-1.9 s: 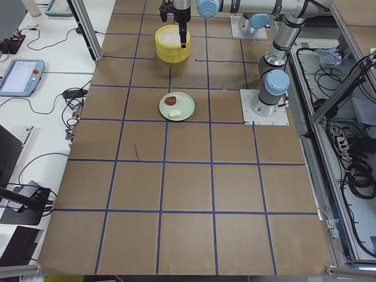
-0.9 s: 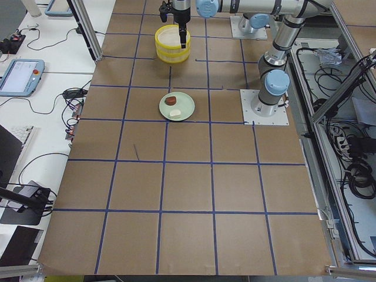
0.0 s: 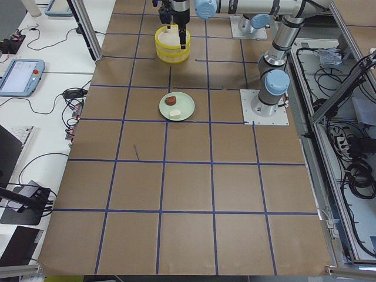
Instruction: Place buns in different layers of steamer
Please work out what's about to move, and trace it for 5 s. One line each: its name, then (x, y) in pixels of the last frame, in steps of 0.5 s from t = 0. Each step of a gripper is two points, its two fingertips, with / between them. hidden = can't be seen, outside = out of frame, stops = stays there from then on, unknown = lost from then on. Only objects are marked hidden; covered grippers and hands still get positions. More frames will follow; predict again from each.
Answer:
yellow steamer layer with white liner: (173, 40) (171, 39) (170, 35) (173, 26) (174, 21) (174, 15) (174, 11) stops
white bun: (175, 113) (175, 113) (175, 113) (175, 113) (175, 113) (175, 113) (175, 113) (175, 113) (174, 112) (171, 107) (167, 79)
robot's left gripper: (183, 50)/(183, 39) (183, 50)/(183, 39) (183, 50)/(183, 39) (182, 54)/(182, 43) (177, 85)/(175, 72) (177, 110)/(175, 97) (175, 117)/(174, 106) (176, 117)/(175, 107) (177, 117)/(177, 110) (173, 110)/(173, 109) (166, 84)/(166, 83)
robot's right gripper: (170, 30)/(171, 22) (171, 32)/(171, 29) (172, 28)/(172, 28) (174, 18)/(174, 17) (173, 6)/(173, 5) (174, 2)/(174, 2) (175, 3)/(175, 2) (175, 3)/(175, 2) (175, 3)/(175, 3) (174, 2)/(174, 2) outside

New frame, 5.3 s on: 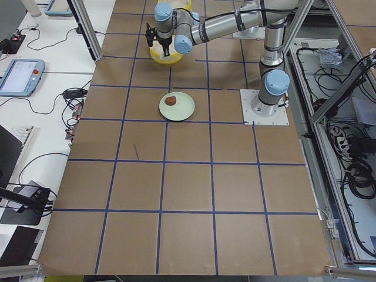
yellow steamer layer with white liner: (174, 8) (175, 6) (175, 6) (174, 6) (172, 9) (168, 16) (165, 23) (165, 30) (166, 38) stops
white bun: (166, 56) (170, 40) (171, 45) (172, 49) (173, 49) (174, 50) (174, 50) hidden hidden hidden hidden
robot's left gripper: (166, 60)/(166, 60) (169, 39)/(169, 38) (168, 44)/(167, 40) (167, 46)/(165, 37) (166, 43)/(164, 32) (170, 51)/(169, 40) (179, 55)/(179, 44) stops
robot's right gripper: outside outside outside outside outside (171, 3)/(171, 2) (169, 14)/(169, 13) (170, 24)/(170, 24) (170, 28)/(170, 27) stops

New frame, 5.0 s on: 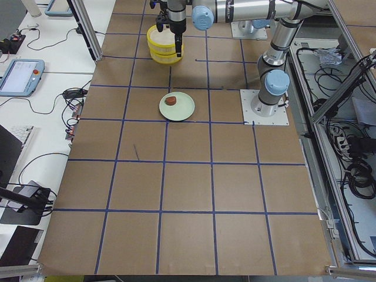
robot's left gripper: (179, 57)/(180, 46) (179, 58)/(180, 46) (179, 57)/(179, 46) (179, 57)/(179, 46) (179, 57)/(179, 46) (179, 57)/(179, 46) (179, 57)/(179, 46) (179, 58)/(179, 46) (179, 61)/(179, 50) (176, 86)/(176, 74) (171, 103)/(172, 91)
robot's right gripper: (169, 29)/(169, 28) (169, 30)/(169, 29) (169, 31)/(169, 30) (169, 31)/(169, 30) (169, 30)/(169, 29) (170, 30)/(170, 29) (169, 30)/(169, 29) (169, 31)/(170, 29) (169, 19)/(171, 11) outside outside

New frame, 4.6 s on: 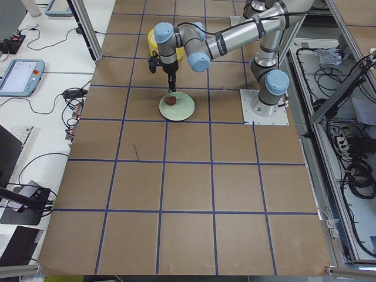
brown bun: (170, 100) (170, 100) (170, 100) (169, 95) (163, 77) (164, 50) (166, 28) (166, 31) (165, 36) (165, 39) (165, 39)
robot's left gripper: (175, 91)/(175, 79) (172, 105)/(172, 93) (174, 106)/(174, 96) (174, 103)/(174, 100) (168, 86)/(168, 84) (165, 49)/(165, 47) (170, 30)/(169, 29) (167, 37)/(166, 33) (168, 40)/(166, 31) (170, 36)/(168, 26) (170, 42)/(168, 31)

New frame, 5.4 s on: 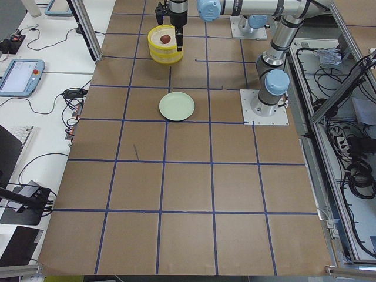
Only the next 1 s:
robot's left gripper: (181, 53)/(180, 41) (178, 49)/(178, 36) (174, 46)/(175, 34)

